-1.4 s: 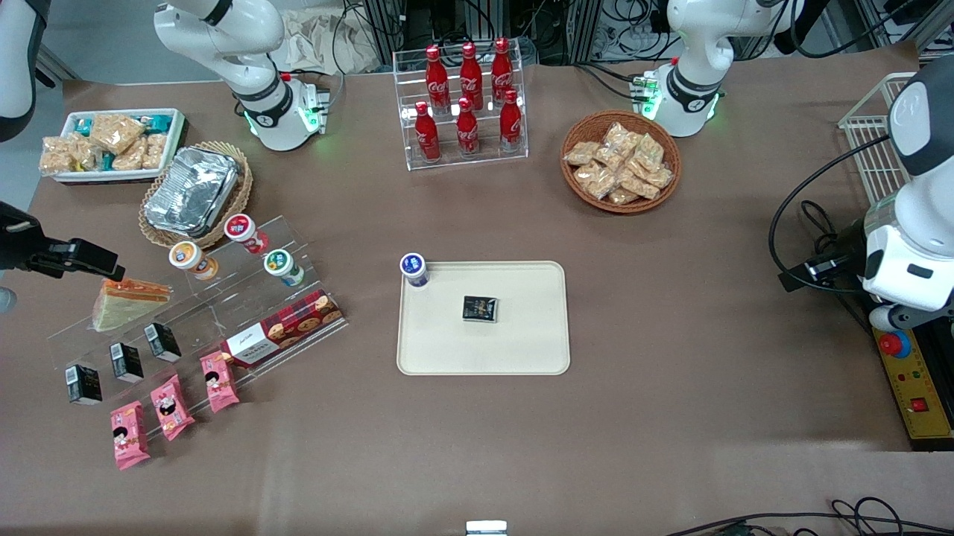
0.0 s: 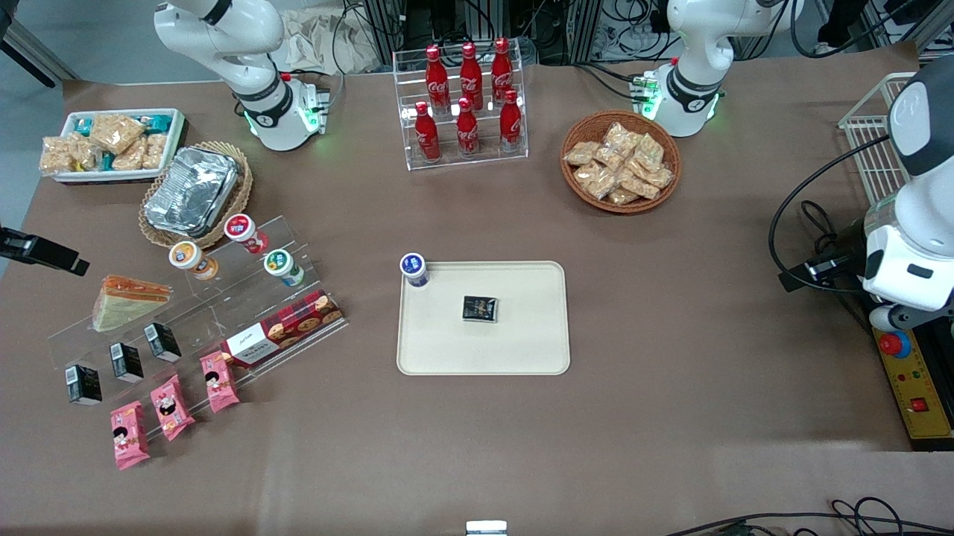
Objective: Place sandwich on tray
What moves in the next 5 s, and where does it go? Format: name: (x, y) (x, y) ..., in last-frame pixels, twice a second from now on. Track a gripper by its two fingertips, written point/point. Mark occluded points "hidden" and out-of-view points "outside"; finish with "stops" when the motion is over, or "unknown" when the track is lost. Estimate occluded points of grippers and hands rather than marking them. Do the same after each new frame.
wrapped triangular sandwich: (128, 299) (128, 299) (128, 299) (128, 299) (128, 299) (128, 299) (129, 306) (122, 317) (183, 321) (265, 331) (357, 347)
gripper: (34, 258)/(84, 270) (16, 260)/(48, 290) (48, 279)/(66, 316) (80, 276)/(98, 312) (101, 278)/(118, 313) (115, 282)/(129, 310) (125, 295)/(132, 308) (104, 302)/(117, 312) (161, 305)/(178, 310) (232, 313)/(251, 306) (326, 330)/(341, 317)

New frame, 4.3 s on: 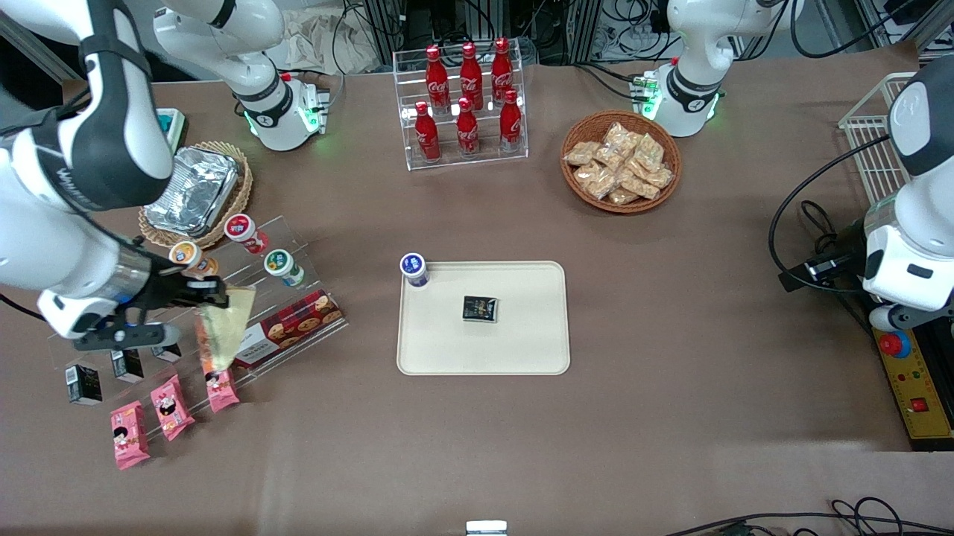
wrapped triangular sandwich: (224, 323) (315, 339) (400, 354) (446, 358) (462, 354) stops
gripper: (208, 305)/(227, 303) (275, 327)/(293, 316) (374, 336)/(385, 322) (419, 352)/(425, 337) (437, 349)/(442, 333) (436, 356)/(446, 327) (387, 369)/(412, 337) (303, 368)/(342, 333) (203, 349)/(250, 324) (111, 308)/(160, 295) unknown

